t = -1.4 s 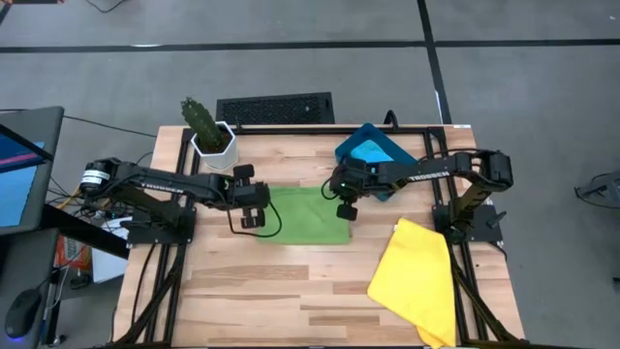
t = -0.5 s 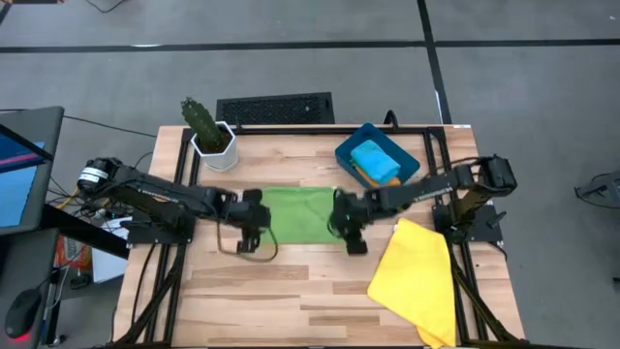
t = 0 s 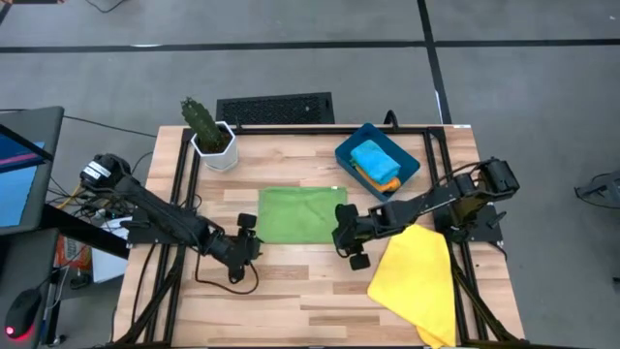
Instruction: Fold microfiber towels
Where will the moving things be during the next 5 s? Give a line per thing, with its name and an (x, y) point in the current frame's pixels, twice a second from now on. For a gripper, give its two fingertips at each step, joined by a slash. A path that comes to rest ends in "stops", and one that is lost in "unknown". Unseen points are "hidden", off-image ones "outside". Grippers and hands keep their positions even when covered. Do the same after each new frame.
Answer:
robot's left gripper: (265, 243)/(263, 252) (260, 238)/(259, 247) (261, 239)/(259, 248) (264, 238)/(262, 246) (263, 238)/(262, 245) (263, 244)/(263, 244) (266, 227)/(266, 227) (267, 202)/(267, 202) (270, 199)/(270, 199) (268, 191)/(268, 193) (281, 191)/(283, 197)
robot's right gripper: (337, 248)/(335, 240) (343, 247)/(341, 236) (346, 245)/(344, 235) (344, 243)/(343, 233) (345, 241)/(343, 233) (346, 241)/(346, 240) (346, 223)/(346, 223) (348, 204)/(348, 203) (347, 200)/(348, 198) (347, 198)/(349, 190) (328, 196)/(330, 187)

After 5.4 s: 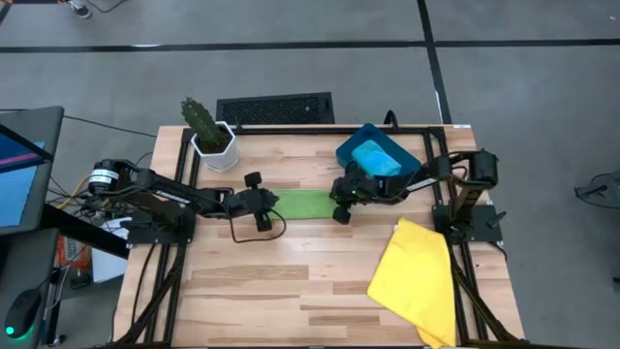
robot's left gripper: (279, 198)/(279, 199) (274, 195)/(274, 195) (278, 199)/(278, 199) (278, 211)/(278, 211) (275, 208)/(275, 208) (278, 206)/(278, 206) (277, 204)/(277, 204) (282, 202)/(282, 202) (285, 204)/(285, 204) stops
robot's right gripper: (330, 197)/(331, 194) (329, 188)/(330, 187) (335, 212)/(335, 211) (337, 217)/(337, 216) (341, 219)/(342, 216) (338, 215)/(339, 211) (334, 199)/(335, 196) (334, 209)/(334, 206) (342, 214)/(343, 208) (340, 217)/(342, 210) (340, 225)/(342, 215)

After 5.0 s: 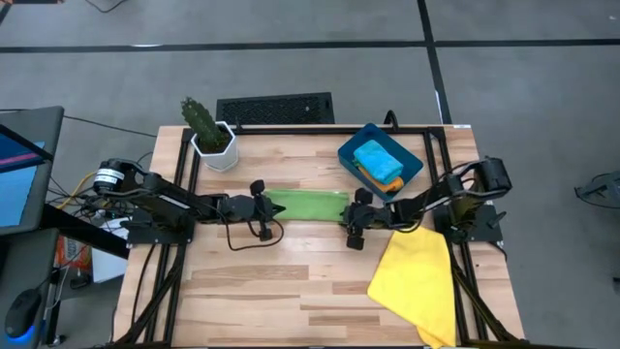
green microfiber towel: (305, 206) (305, 206) (304, 206) (302, 206) (301, 206) (302, 207) (300, 208) (298, 208) (295, 208) stops
robot's left gripper: (286, 209)/(286, 209) (283, 211)/(283, 211) (288, 211)/(288, 211) (306, 219)/(306, 219) (304, 219)/(304, 219) (300, 214)/(300, 214) (304, 218)/(304, 218) (300, 214)/(300, 214) (304, 203)/(304, 203) stops
robot's right gripper: (340, 225)/(342, 215) (343, 218)/(343, 217) (337, 210)/(337, 209) (334, 213)/(334, 212) (335, 214)/(336, 213) (336, 216)/(336, 215) (329, 214)/(329, 213) (318, 210)/(318, 209) stops

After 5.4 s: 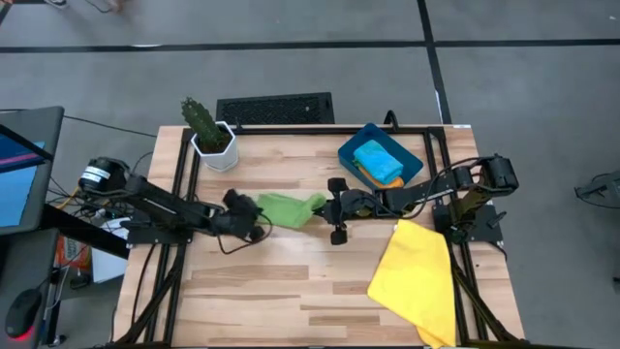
green microfiber towel: (290, 210) (286, 213) (283, 215) (279, 216) stops
robot's left gripper: (266, 209)/(266, 209) (258, 208)/(258, 208) (261, 209)/(261, 209) (264, 211)/(264, 211) (265, 211)/(265, 211) (265, 211)/(265, 211) (266, 211)/(266, 211) (269, 214)/(269, 214) (276, 218)/(276, 218) stops
robot's right gripper: (313, 214)/(313, 212) (309, 215)/(309, 214) (301, 225)/(300, 223) (283, 220)/(283, 218) (281, 217)/(281, 215) (281, 216)/(280, 212) (280, 216)/(278, 204) (282, 231)/(280, 220) (281, 234)/(279, 223) (277, 228)/(276, 218) (276, 221)/(275, 213)

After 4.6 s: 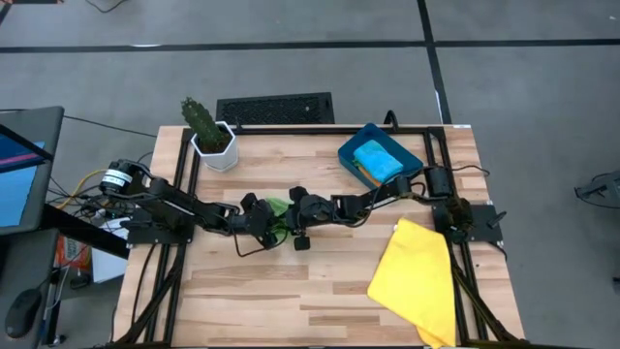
robot's left gripper: (278, 218)/(278, 218) (277, 215)/(277, 215) (274, 214)/(274, 214) (276, 217)/(276, 217) (277, 209)/(277, 209) (274, 206)/(274, 206) (267, 202)/(267, 202) (277, 206)/(277, 206) (277, 214)/(277, 214) (277, 216)/(277, 216) (281, 212)/(281, 212)
robot's right gripper: (278, 228)/(277, 218) (276, 220)/(276, 212) (283, 230)/(282, 222) (277, 229)/(276, 221) (274, 224)/(273, 216) (273, 217)/(273, 209) (273, 218)/(273, 210) (290, 217)/(290, 210) (290, 226)/(290, 220) (284, 232)/(284, 225) (288, 239)/(288, 233)

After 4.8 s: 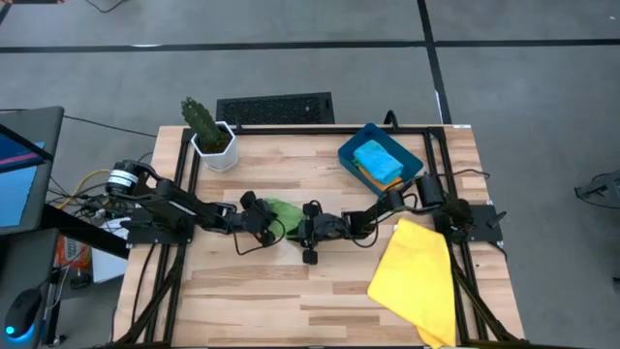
green microfiber towel: (283, 219) (284, 219) (285, 220) (286, 222) (286, 226) (286, 224) (287, 223) (290, 208) (325, 160) (346, 150) (363, 151)
robot's left gripper: (277, 216)/(277, 216) (280, 202)/(280, 202) (277, 208)/(277, 208) (279, 215)/(279, 215) (279, 217)/(279, 217) (279, 212)/(279, 212) (282, 213)/(282, 213) (281, 210)/(281, 210) (266, 198)/(266, 198) stops
robot's right gripper: (288, 239)/(288, 233) (288, 239)/(288, 233) (292, 234)/(292, 227) (315, 210)/(321, 202) (306, 220)/(316, 213) (300, 220)/(310, 214) (296, 222)/(304, 218) (302, 213)/(304, 212) (326, 156)/(327, 155) (364, 143)/(366, 142) (380, 154)/(382, 154)

